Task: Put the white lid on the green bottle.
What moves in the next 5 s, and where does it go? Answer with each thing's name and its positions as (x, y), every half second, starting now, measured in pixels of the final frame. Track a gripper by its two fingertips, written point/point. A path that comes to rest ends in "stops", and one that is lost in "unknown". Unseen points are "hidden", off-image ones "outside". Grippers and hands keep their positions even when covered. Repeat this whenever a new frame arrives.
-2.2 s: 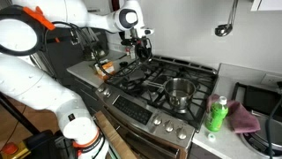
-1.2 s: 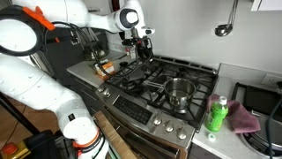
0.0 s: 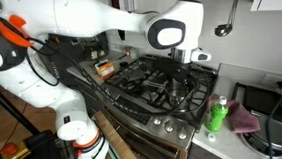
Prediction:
gripper: (186, 98)/(171, 88) (194, 118)/(177, 105) (195, 117)/(177, 105) (196, 118)/(178, 105) (206, 139)/(184, 123) (209, 143)/(188, 128) (207, 144)/(187, 129) (209, 148)/(189, 133) (215, 150)/(194, 135) (219, 147)/(199, 133) (216, 142)/(202, 133)

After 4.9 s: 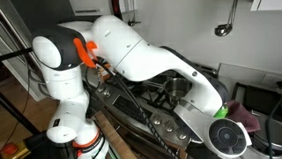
gripper: (216, 142)/(202, 133) (217, 142)/(202, 132) (213, 139)/(207, 135) (211, 141)/(211, 141) (218, 147)/(208, 140) (221, 142)/(203, 130) (222, 140)/(204, 129) (219, 137)/(211, 132) (219, 137)/(212, 133) (221, 142)/(214, 136) (228, 149)/(210, 136)

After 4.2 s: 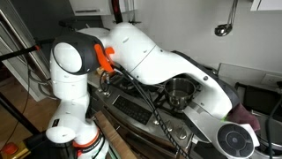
gripper: (219, 138)/(213, 134) (225, 145)/(213, 137) (227, 148)/(210, 136) (221, 144)/(214, 139) (226, 149)/(218, 143) (237, 147)/(226, 140) (220, 114)/(211, 110) (220, 111)/(210, 107) (230, 101)/(221, 98) (227, 100)/(218, 97) (230, 97)/(221, 94)

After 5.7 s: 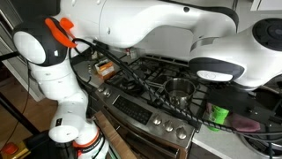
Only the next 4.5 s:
gripper: (229, 98)/(221, 95) (228, 98)/(220, 95) (228, 98)/(220, 96) (228, 98)/(220, 95) (228, 98)/(220, 95) (229, 99)/(220, 96) (230, 99)/(220, 96) (238, 101)/(214, 94) (249, 87)/(220, 82) (252, 75)/(218, 67)

